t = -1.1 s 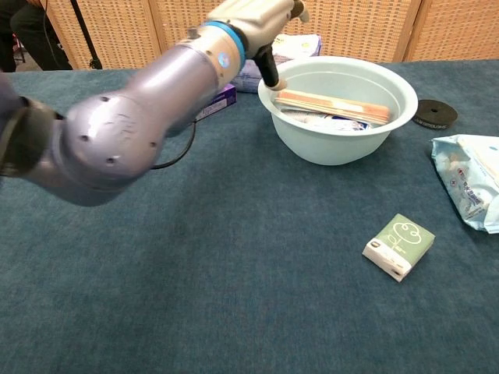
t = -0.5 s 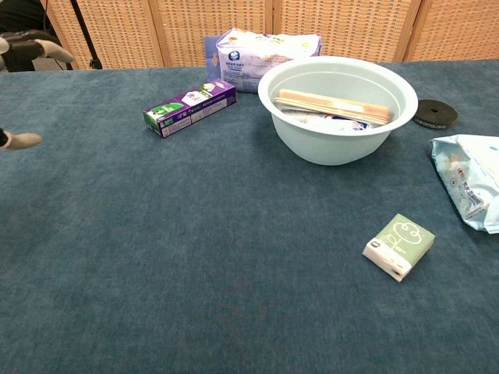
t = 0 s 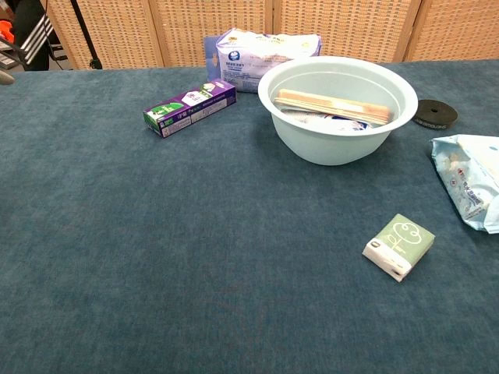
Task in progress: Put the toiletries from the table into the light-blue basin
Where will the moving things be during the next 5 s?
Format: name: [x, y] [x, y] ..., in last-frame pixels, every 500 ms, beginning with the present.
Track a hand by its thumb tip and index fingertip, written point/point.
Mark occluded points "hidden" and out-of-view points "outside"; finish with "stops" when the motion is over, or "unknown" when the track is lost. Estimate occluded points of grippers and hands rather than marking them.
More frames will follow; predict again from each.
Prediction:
green and white tissue pack: [398, 247] [398, 247] [398, 247] [398, 247] [402, 250] [410, 257] [408, 226] [386, 169] [342, 114] [326, 102] [324, 110]
right robot hand: outside outside [490, 276]/[433, 188] [446, 282]/[396, 210] [432, 282]/[392, 224] [427, 277]/[399, 234] [427, 244]/[400, 205] [405, 185]/[378, 150] [359, 127]/[335, 97] [341, 114]/[318, 87] [355, 109]/[317, 57]

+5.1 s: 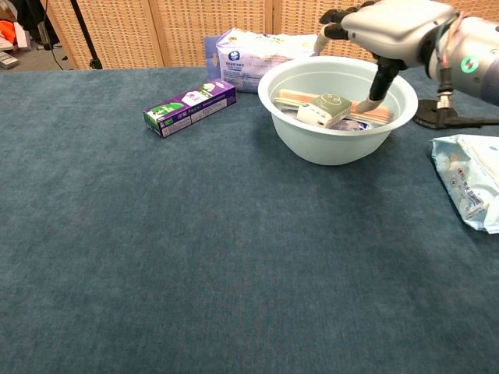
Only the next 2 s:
right robot hand: [359, 108]/[317, 50] [465, 168]/[412, 79] outside outside outside

